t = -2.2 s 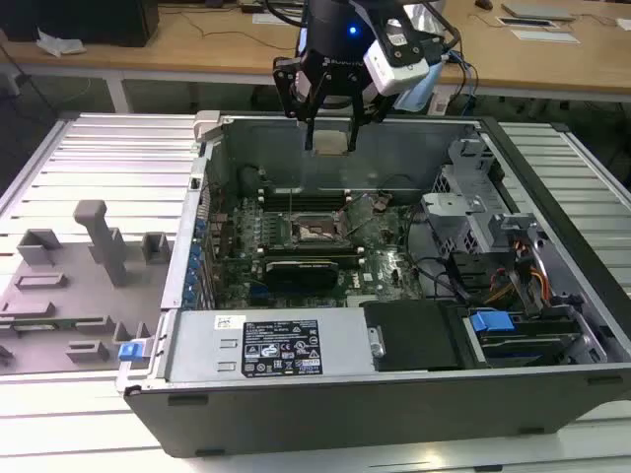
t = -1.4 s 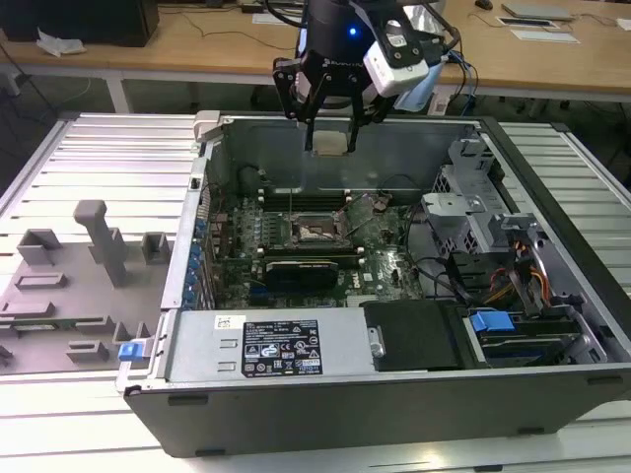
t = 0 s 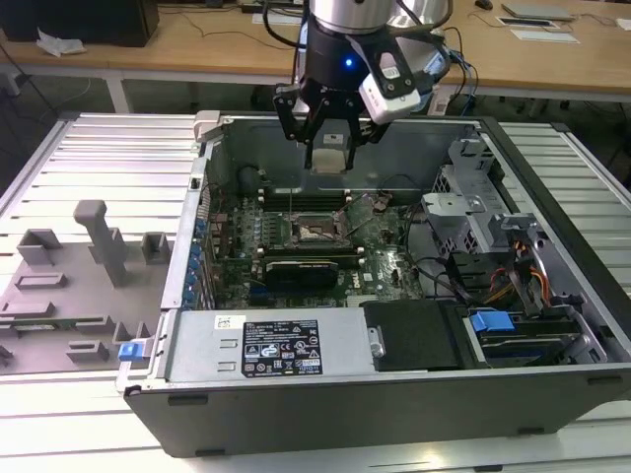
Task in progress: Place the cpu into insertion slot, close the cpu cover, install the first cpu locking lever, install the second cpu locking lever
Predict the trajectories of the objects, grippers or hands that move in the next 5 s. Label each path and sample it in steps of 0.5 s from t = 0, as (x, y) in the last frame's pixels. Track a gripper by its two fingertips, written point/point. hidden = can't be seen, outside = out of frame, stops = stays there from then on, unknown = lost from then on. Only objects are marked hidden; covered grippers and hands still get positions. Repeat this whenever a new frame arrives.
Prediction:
silver square CPU: (328, 161) (328, 166) (327, 171) (326, 177) (325, 185) (325, 187) stops
gripper: (345, 167)/(311, 166) (344, 173)/(311, 172) (343, 178)/(310, 177) (342, 183)/(310, 182) (341, 190)/(309, 189) (341, 192)/(309, 190) (342, 194)/(311, 189) (343, 197)/(313, 188) stops

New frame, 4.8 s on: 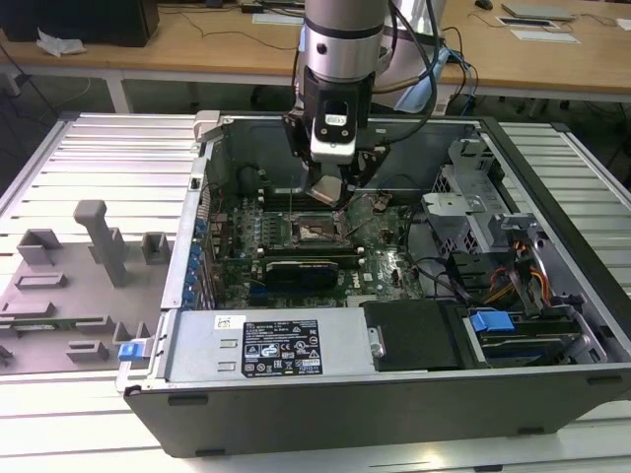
silver square CPU: (327, 190) (327, 191) (327, 193) (327, 194) (327, 196) (327, 198) (327, 200) (326, 203) (325, 206) (323, 209) (322, 212)
gripper: (344, 200)/(317, 187) (343, 202)/(318, 187) (343, 204)/(321, 187) (342, 206)/(323, 188) (341, 209)/(326, 190) (340, 212)/(327, 191) (338, 215)/(329, 194) (336, 219)/(331, 197) (330, 224)/(327, 203) (328, 225)/(324, 203) (324, 228)/(321, 207)

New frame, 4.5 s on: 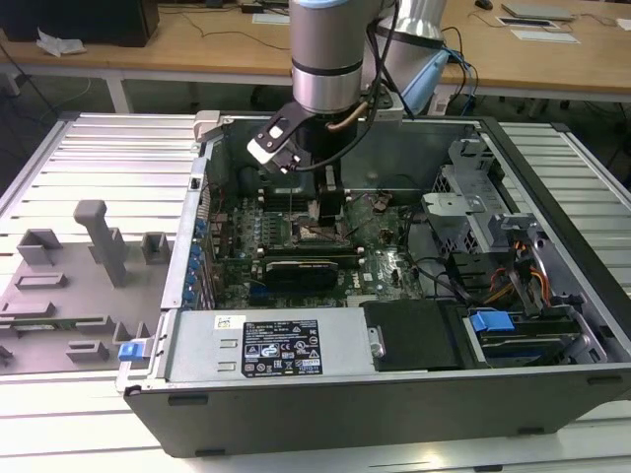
silver square CPU: (323, 209) (322, 212) (321, 215) (320, 217) (318, 220) (318, 222) (317, 224) stops
gripper: (328, 225)/(324, 203) (324, 228)/(321, 207) (323, 230)/(320, 209) (322, 231)/(319, 210) (320, 232)/(317, 212) (317, 236)/(315, 216) stops

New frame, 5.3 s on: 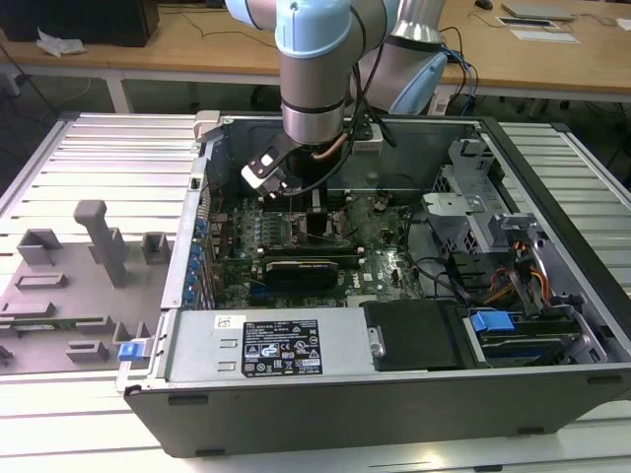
gripper: (316, 240)/(314, 220) (316, 241)/(314, 218) (316, 239)/(314, 215) (316, 235)/(314, 211) (316, 232)/(315, 215) (316, 226)/(315, 222) (316, 224)/(316, 224) (319, 215)/(319, 215) (321, 202)/(321, 202) stops

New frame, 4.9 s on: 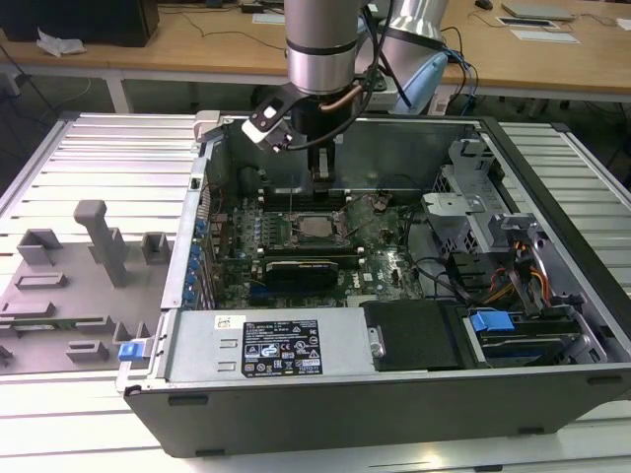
gripper: (321, 201)/(321, 201) (321, 201)/(321, 201) (324, 199)/(324, 198) (341, 200)/(341, 200) (359, 201)/(359, 201) (374, 201)/(374, 201) (385, 205)/(385, 204) (384, 209)/(384, 209) (383, 211)/(383, 210) (379, 211)/(379, 210) (375, 210)/(375, 210)

